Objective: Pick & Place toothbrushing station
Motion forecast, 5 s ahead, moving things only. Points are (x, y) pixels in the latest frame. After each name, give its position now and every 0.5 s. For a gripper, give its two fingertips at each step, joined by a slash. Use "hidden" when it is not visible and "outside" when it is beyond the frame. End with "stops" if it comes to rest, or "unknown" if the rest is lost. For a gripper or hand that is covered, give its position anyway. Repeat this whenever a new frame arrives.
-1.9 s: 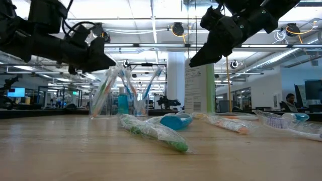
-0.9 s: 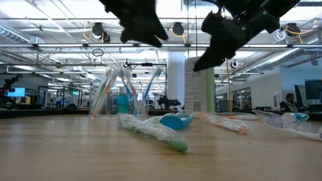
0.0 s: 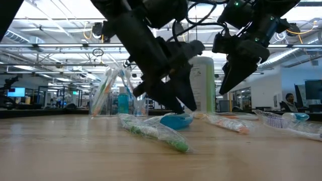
small blue mouthwash bottle: (177, 121) (170, 120) (170, 119) (170, 118) (170, 119) (171, 120) (171, 120) (165, 117) (151, 65) (137, 11) (126, 33)
robot's left gripper: (182, 111)/(194, 106) (181, 123)/(191, 122) (186, 121)/(193, 119) (187, 118)/(192, 116) (181, 109)/(185, 108) (192, 109)/(196, 107) (188, 122)/(193, 122) (186, 122)/(188, 122) (180, 60)/(182, 57) outside (140, 33)/(142, 32)
robot's right gripper: (224, 90)/(222, 92) (223, 90)/(221, 91) (222, 89)/(220, 91) (218, 87)/(216, 89) (218, 87)/(217, 89) (220, 87)/(218, 89) (222, 89)/(220, 91) stops

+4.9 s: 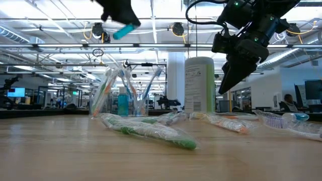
small blue mouthwash bottle: (126, 30) (125, 46) (123, 62) (122, 76) (123, 82) (123, 85) (122, 86) (122, 87) (119, 96) (117, 102) (117, 102)
robot's left gripper: (138, 26)/(140, 25) (137, 45)/(140, 43) (128, 55)/(130, 54) (127, 69)/(130, 69) (128, 73)/(132, 72) (129, 77)/(133, 76) (129, 79)/(133, 79) (129, 79)/(133, 78) (127, 82)/(133, 82) (128, 81)/(133, 81) (131, 58)/(135, 57)
robot's right gripper: (223, 90)/(221, 92) (221, 89)/(220, 91) (212, 82)/(210, 84) (210, 80)/(207, 82) stops

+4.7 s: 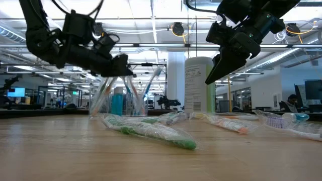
wrapped orange toothbrush: (226, 116) (226, 116) (226, 116) (226, 116) (232, 117) (238, 117) (243, 118) (244, 118) (243, 110) (240, 70) hidden
robot's left gripper: (128, 74)/(133, 73) (131, 55)/(134, 53) (132, 56)/(135, 54) (132, 56)/(135, 55) (132, 57)/(135, 56) (132, 58)/(135, 56) (132, 57)/(135, 56) (133, 57)/(136, 55) (133, 57)/(136, 55) (133, 57)/(136, 55) (135, 52)/(138, 49)
robot's right gripper: (210, 80)/(207, 82) (209, 79)/(207, 81) (203, 80)/(204, 80) (223, 107)/(224, 106) (229, 117)/(230, 117) (246, 120)/(246, 120) (220, 97)/(220, 98) (223, 122)/(222, 120) (223, 118)/(223, 118) (213, 68)/(213, 69) outside

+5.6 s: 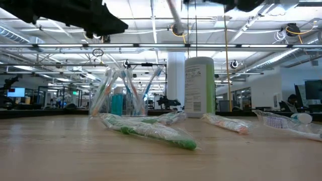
wrapped orange toothbrush: (171, 5) (145, 24) (137, 43) (133, 65) (134, 83) (135, 87) stops
robot's left gripper: (126, 30)/(129, 26) (104, 29)/(108, 27) (103, 28)/(107, 26) (103, 28)/(107, 26) (103, 29)/(107, 27) (103, 30)/(107, 28) (103, 30)/(107, 28) (103, 30)/(107, 28) (103, 30)/(107, 28) (104, 30)/(108, 27) (107, 28)/(110, 25)
robot's right gripper: outside (140, 4)/(140, 4) (133, 24)/(133, 24) (128, 48)/(129, 48) (128, 59)/(128, 59) (132, 69)/(133, 69) (132, 70)/(138, 70) (130, 59)/(138, 58) (135, 33)/(141, 32) (163, 16)/(167, 17) (203, 27)/(204, 28)

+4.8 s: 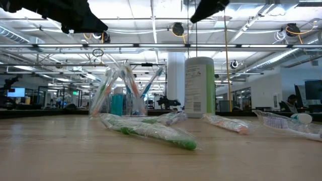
wrapped green toothbrush: (148, 131) (148, 131) (148, 131) (148, 131) (147, 131) (142, 130) (108, 118) (79, 86) (98, 7) (111, 17) (104, 40)
robot's left gripper: (104, 30)/(108, 27) (110, 26)/(111, 17) (112, 60)/(115, 48) (103, 91)/(113, 75) (98, 119)/(114, 105) (103, 126)/(118, 115) (116, 122)/(117, 121) (127, 81)/(127, 80) outside outside (104, 16)/(105, 16)
robot's right gripper: (191, 20)/(192, 21) (214, 47)/(214, 47) (222, 56)/(222, 57) (220, 55)/(220, 55) (220, 54)/(220, 54) (214, 47)/(214, 47) (214, 46)/(214, 46) (214, 46)/(214, 46) (214, 46)/(214, 46) (212, 44)/(212, 44) (212, 43)/(212, 43)

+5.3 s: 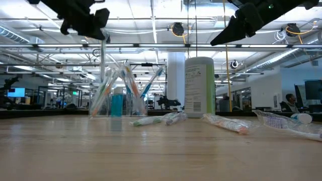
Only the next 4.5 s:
wrapped green toothbrush: (103, 55) (101, 80) (101, 85) (102, 89) stops
robot's left gripper: (104, 37)/(104, 37) (103, 62)/(103, 62) (104, 73)/(107, 73) (105, 74)/(110, 73) (108, 66)/(116, 65) (115, 51)/(123, 49) (124, 36)/(130, 31) (126, 27)/(129, 18) (127, 29)/(129, 19) (128, 30)/(130, 22)
robot's right gripper: (212, 43)/(212, 43) (212, 43)/(212, 43) (212, 43)/(212, 43) (212, 43)/(212, 43) (212, 43)/(212, 43) (212, 43)/(212, 43) (215, 50)/(215, 50) (217, 58)/(218, 58) (213, 35)/(212, 43) (214, 30)/(213, 37)

